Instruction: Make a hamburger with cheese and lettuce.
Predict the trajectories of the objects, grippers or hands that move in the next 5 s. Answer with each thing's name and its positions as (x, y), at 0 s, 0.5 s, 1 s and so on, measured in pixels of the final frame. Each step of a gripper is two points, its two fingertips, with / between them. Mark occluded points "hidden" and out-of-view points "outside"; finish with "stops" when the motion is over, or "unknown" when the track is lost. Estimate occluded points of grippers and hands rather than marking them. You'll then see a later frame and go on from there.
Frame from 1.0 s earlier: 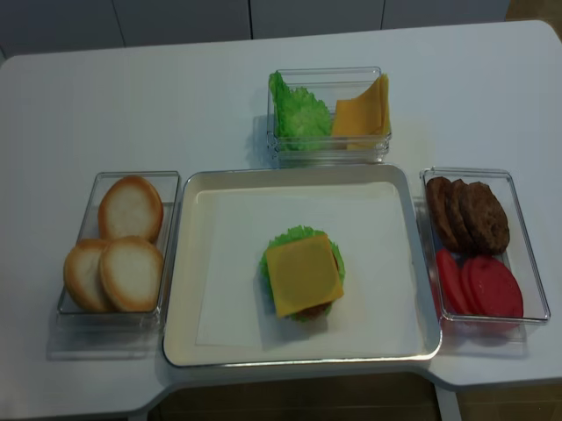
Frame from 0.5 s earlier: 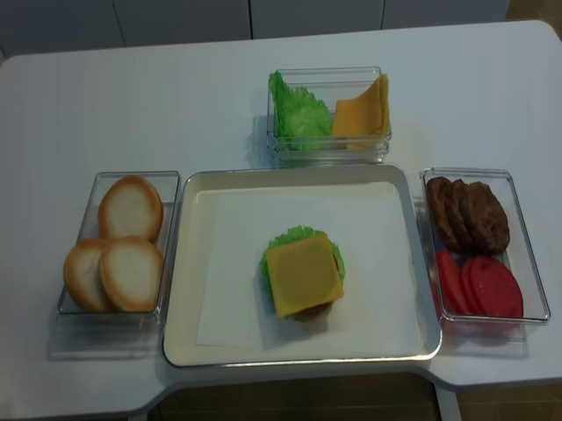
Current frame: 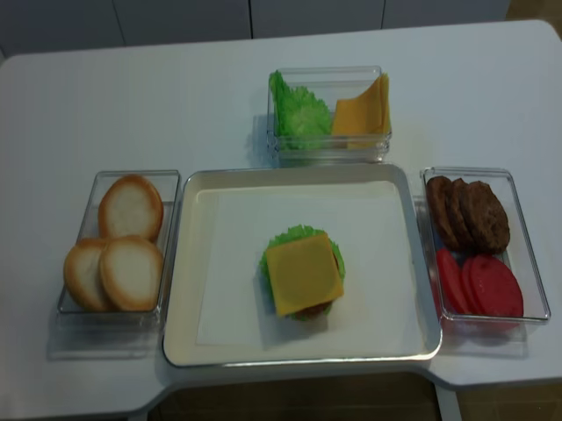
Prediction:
black robot gripper: outside outside (91, 280)/(54, 304) (102, 268)/(67, 291) (114, 257)/(80, 277) (119, 263)/(87, 283) (123, 266)/(92, 283) (129, 268)/(99, 284) (126, 275)/(104, 287) (121, 277)/(107, 284) (120, 277)/(107, 284)

